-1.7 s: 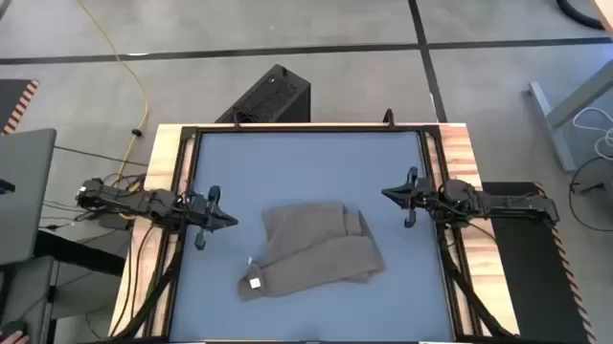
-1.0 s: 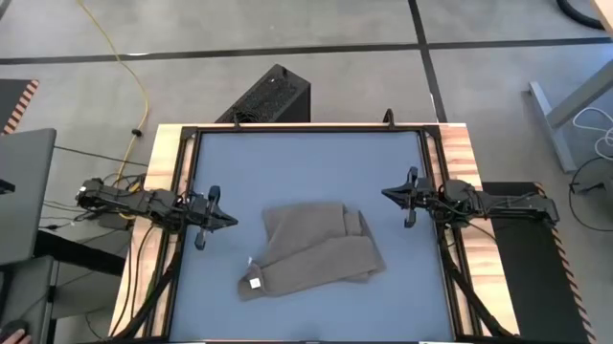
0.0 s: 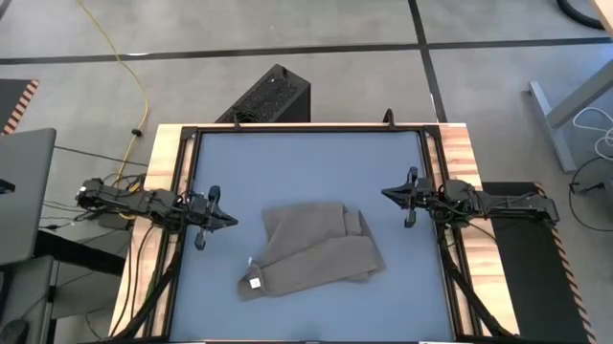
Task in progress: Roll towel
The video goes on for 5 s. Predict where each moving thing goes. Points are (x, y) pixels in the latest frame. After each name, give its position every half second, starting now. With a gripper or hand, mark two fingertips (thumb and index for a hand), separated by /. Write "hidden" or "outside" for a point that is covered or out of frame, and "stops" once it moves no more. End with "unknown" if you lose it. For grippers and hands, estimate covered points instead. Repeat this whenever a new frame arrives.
robot's left gripper: (238, 222)/(238, 222) (238, 222)/(238, 222) (238, 222)/(238, 222) (239, 216)/(239, 216) (249, 233)/(249, 233) (262, 265)/(261, 266) (270, 267)/(268, 273) (269, 265)/(264, 277) (260, 260)/(257, 271) (261, 264)/(258, 274) (260, 268)/(260, 269)
robot's right gripper: (380, 193)/(380, 192) (380, 193)/(380, 192) (380, 193)/(380, 192) (380, 192)/(380, 191) (390, 181)/(390, 179) (365, 221)/(365, 219) (350, 246)/(350, 244) (347, 262)/(345, 256) (341, 269)/(339, 255) (344, 276)/(342, 263) (357, 283)/(356, 269)

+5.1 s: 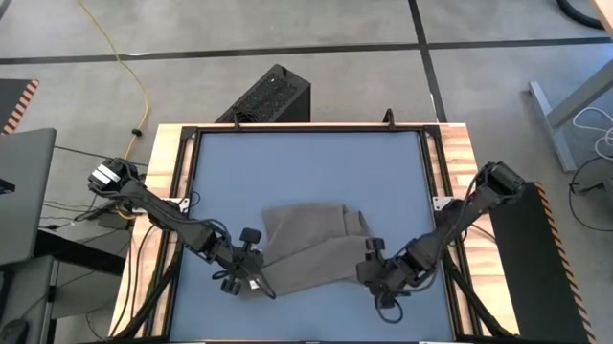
robot's left gripper: (259, 270)/(259, 270) (256, 274)/(256, 275) (256, 269)/(253, 277) (254, 269)/(251, 278) (250, 277)/(250, 277) (249, 279)/(249, 279) (250, 280)/(250, 280) (252, 281)/(252, 281) (251, 274)/(251, 274) stops
robot's right gripper: (363, 283)/(362, 269) (373, 276)/(372, 263) (371, 274)/(370, 261) (371, 274)/(370, 261) (372, 274)/(371, 261) (372, 276)/(371, 262) (371, 272)/(370, 262) (372, 269)/(372, 268) (367, 275)/(367, 267) stops

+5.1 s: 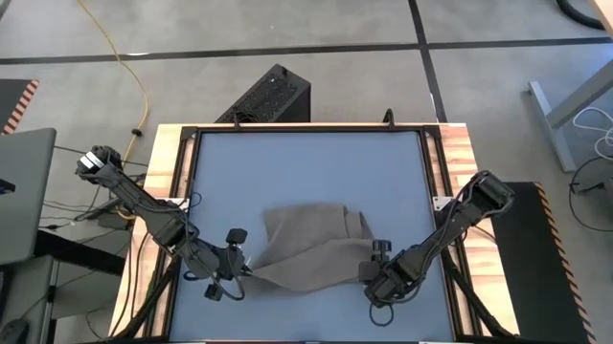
grey towel: (314, 248) (313, 247) (310, 244) (305, 226) (295, 208) (291, 208) (292, 212) stops
hand on the right: outside outside outside outside outside (326, 338)/(326, 322) (339, 342)/(343, 333) outside outside outside outside
robot's left gripper: (252, 275)/(252, 275) (253, 277)/(253, 277) (231, 258)/(231, 258) (197, 193)/(197, 193) (201, 148)/(201, 148) (206, 151)/(206, 151) (213, 156)/(213, 156) (221, 152)/(221, 152) (224, 156)/(224, 156) stops
robot's right gripper: (371, 277)/(371, 267) (371, 268)/(371, 267) (357, 249)/(357, 249) (364, 177)/(364, 177) (340, 88)/(340, 88) (297, 94)/(297, 94) (298, 112)/(300, 106) (297, 218)/(297, 205) (280, 291)/(280, 279) (282, 303)/(280, 286) (281, 307)/(280, 291)

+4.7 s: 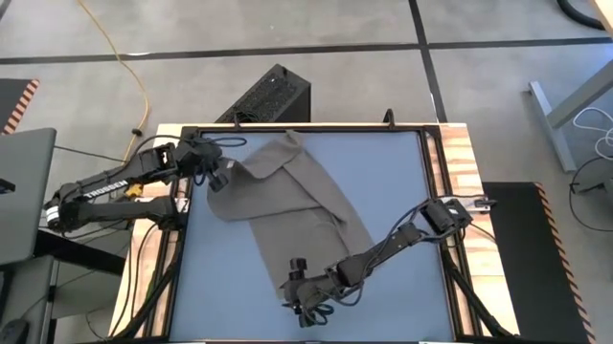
grey towel: (292, 215) (296, 216) (300, 215) (304, 208) (283, 205) (301, 178) (321, 114) (319, 162) (318, 211) (315, 235) (311, 224)
robot's left gripper: (222, 157)/(222, 158) (223, 160)/(223, 160) (230, 160)/(230, 160) (219, 144)/(219, 144) (203, 109)/(203, 109) (180, 84)/(180, 84) (202, 57)/(202, 57) (213, 157)/(213, 157) (202, 198)/(202, 198) (209, 165)/(209, 165) (217, 162)/(217, 162)
robot's right gripper: (281, 306)/(280, 289) (279, 300)/(280, 286) (310, 297)/(310, 297) (371, 253)/(371, 253) (387, 243)/(387, 243) (412, 123)/(412, 123) (443, 114)/(444, 114) (404, 235)/(404, 234) (388, 317)/(388, 317) (389, 286)/(389, 285) (396, 241)/(396, 241)

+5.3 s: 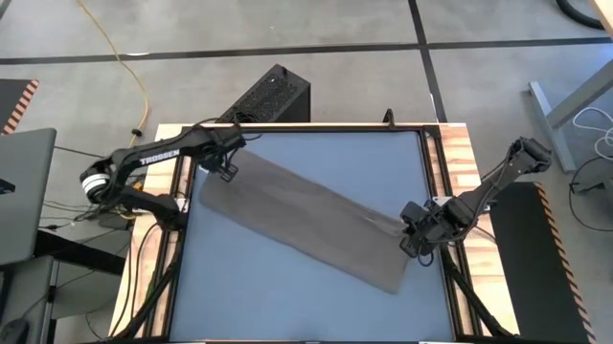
grey towel: (308, 220) (310, 220) (312, 220) (312, 220) (312, 220) (312, 226) (309, 241) (309, 241) (306, 245) stops
robot's left gripper: (214, 162)/(214, 162) (227, 155)/(227, 155) (230, 154)/(230, 154) (231, 145)/(235, 148) (267, 185)/(269, 189) (253, 205)/(254, 207) (256, 176)/(256, 176) (247, 209)/(247, 209) (242, 188)/(242, 188) (260, 165)/(260, 165) (285, 240)/(285, 240)
robot's right gripper: (405, 232)/(405, 232) (411, 235)/(411, 235) (414, 238)/(415, 237) (409, 235)/(414, 230) (382, 235)/(385, 230) (381, 271)/(384, 267) (344, 280)/(344, 273) (321, 227)/(321, 222) (317, 249)/(317, 248) (309, 226)/(309, 225) (297, 201)/(296, 200)

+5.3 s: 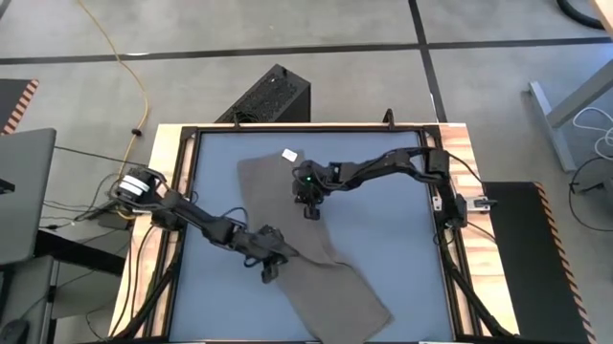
grey towel: (306, 248) (305, 236) (304, 224) (302, 219) (292, 224) (286, 231) stops
robot's left gripper: (288, 261)/(288, 261) (257, 217)/(257, 217) (282, 234)/(282, 234) (279, 276)/(279, 276) (243, 262)/(243, 262) (268, 280)/(268, 280) (253, 294)/(253, 294) (247, 291)/(247, 291) stops
robot's right gripper: (299, 200)/(299, 200) (324, 190)/(324, 190) (323, 185)/(323, 185) (335, 183)/(335, 182) (336, 186)/(336, 186) (339, 198)/(339, 197) (353, 175)/(354, 175) (355, 163)/(360, 160) (356, 163)/(364, 159) (358, 162)/(361, 161) (358, 155)/(358, 155)

